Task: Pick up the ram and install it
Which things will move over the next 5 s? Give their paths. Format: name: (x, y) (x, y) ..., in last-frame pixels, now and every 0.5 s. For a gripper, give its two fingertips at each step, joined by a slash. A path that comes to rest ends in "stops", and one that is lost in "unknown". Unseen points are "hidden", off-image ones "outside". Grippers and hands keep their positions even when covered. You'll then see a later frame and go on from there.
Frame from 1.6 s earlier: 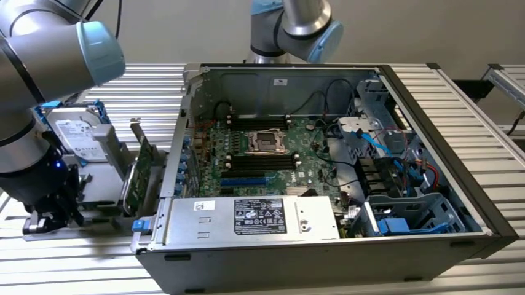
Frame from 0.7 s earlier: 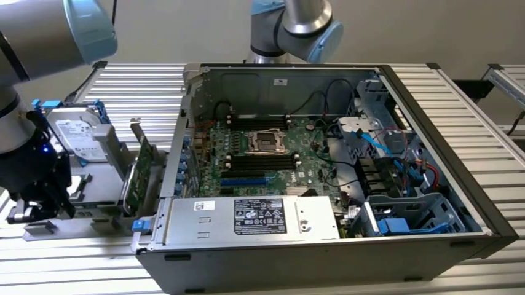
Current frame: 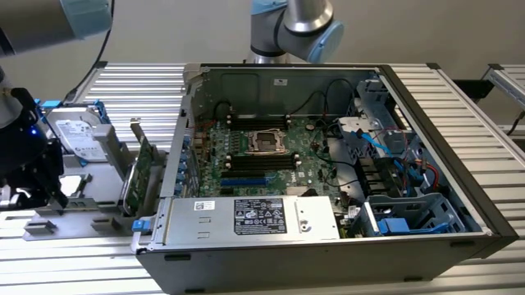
green RAM stick: (49, 205) (46, 197) (47, 187) (54, 176) (61, 166) (68, 155) (77, 145) (92, 139) (108, 133) (123, 127) (138, 122)
gripper: (59, 206)/(58, 209) (59, 198)/(58, 201) (61, 189)/(60, 192) (65, 179)/(64, 182) (70, 168)/(69, 171) (78, 157)/(77, 159) (87, 145)/(86, 147) (100, 137)/(99, 139) (114, 132)/(113, 134) (132, 128)/(131, 131) (147, 123)/(147, 126)

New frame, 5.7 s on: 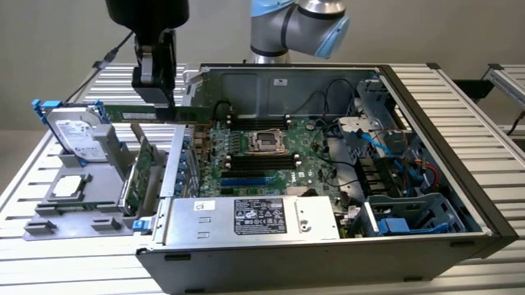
green RAM stick: (158, 114) (171, 112) (183, 110) (196, 108) (208, 107) (219, 106) (229, 106) (235, 106) (240, 106) (246, 106) (253, 106)
gripper: (166, 116)/(166, 118) (176, 112)/(176, 114) (189, 111)/(189, 113) (203, 109)/(203, 111) (216, 108)/(216, 110) (227, 107)/(227, 109) (235, 107)/(235, 109) (241, 107)/(241, 108) (246, 107)/(246, 108) (252, 106)/(252, 108) (258, 106)/(259, 107)

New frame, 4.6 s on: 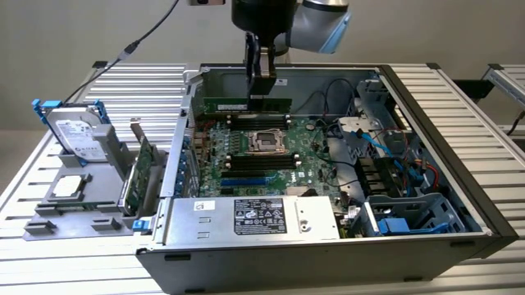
green RAM stick: (248, 106) (254, 106) (261, 106) (267, 106) (269, 104) (268, 103) (268, 103) (268, 103) (268, 103) (267, 106) (267, 109)
gripper: (253, 106)/(254, 108) (260, 106)/(260, 107) (267, 105)/(267, 107) (273, 105)/(273, 106) (274, 104)/(274, 106) (273, 103)/(273, 104) (273, 103)/(273, 104) (273, 103)/(273, 104) (273, 103)/(273, 104) (272, 105)/(272, 107) (272, 109)/(272, 111)

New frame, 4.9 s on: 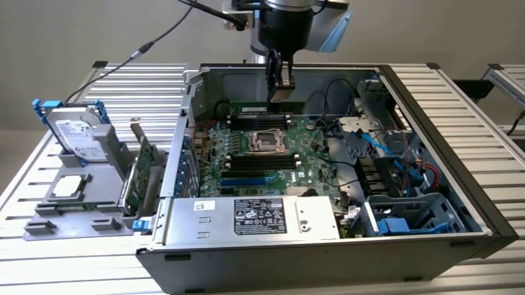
green RAM stick: (267, 108) (267, 112) (267, 116) (266, 121) (266, 126) (266, 130) (266, 134) (266, 138) (266, 141) (266, 145) (266, 148)
gripper: (272, 108)/(272, 110) (271, 113)/(272, 114) (271, 117)/(271, 118) (270, 120)/(271, 122) (270, 125)/(271, 127) (271, 131)/(271, 133) (271, 135)/(272, 136) (271, 138)/(271, 140) (271, 142)/(271, 143) (270, 145)/(271, 146) (270, 148)/(270, 150)

